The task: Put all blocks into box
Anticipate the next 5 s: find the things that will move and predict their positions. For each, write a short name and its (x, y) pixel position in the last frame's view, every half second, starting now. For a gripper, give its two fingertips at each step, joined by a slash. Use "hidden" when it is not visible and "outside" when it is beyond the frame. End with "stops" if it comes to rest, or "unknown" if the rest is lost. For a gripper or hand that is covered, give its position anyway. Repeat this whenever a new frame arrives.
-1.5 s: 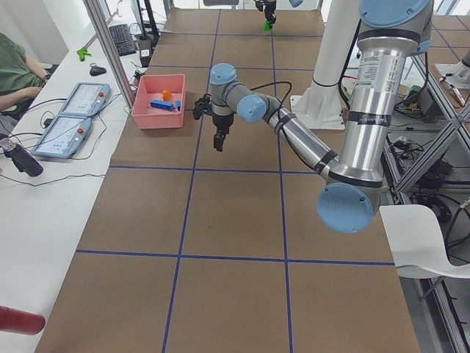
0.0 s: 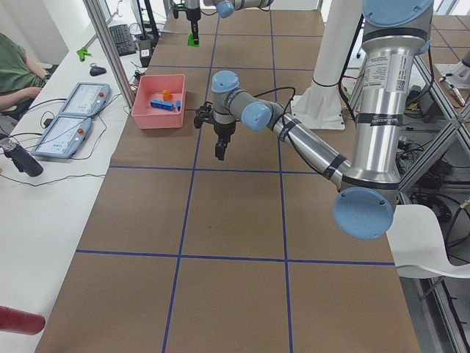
green block: (193, 40) (174, 58) (168, 74) (164, 89) stops
robot's left gripper: (221, 159)/(227, 143) (221, 160)/(227, 143) (221, 159)/(227, 143) (220, 159)/(226, 142) (219, 165)/(226, 148) (211, 199)/(221, 180) (224, 248)/(233, 224) (229, 247)/(237, 222) (231, 250)/(238, 224) (229, 246)/(237, 221) (229, 245)/(237, 220)
robot's right gripper: (197, 45)/(196, 42) (177, 64)/(178, 60) (163, 72)/(164, 69) (162, 79)/(164, 72) (162, 66)/(165, 57) (173, 45)/(175, 37) (195, 22)/(194, 15) (225, 13)/(223, 6) (244, 1)/outside (246, 1)/outside (246, 7)/outside

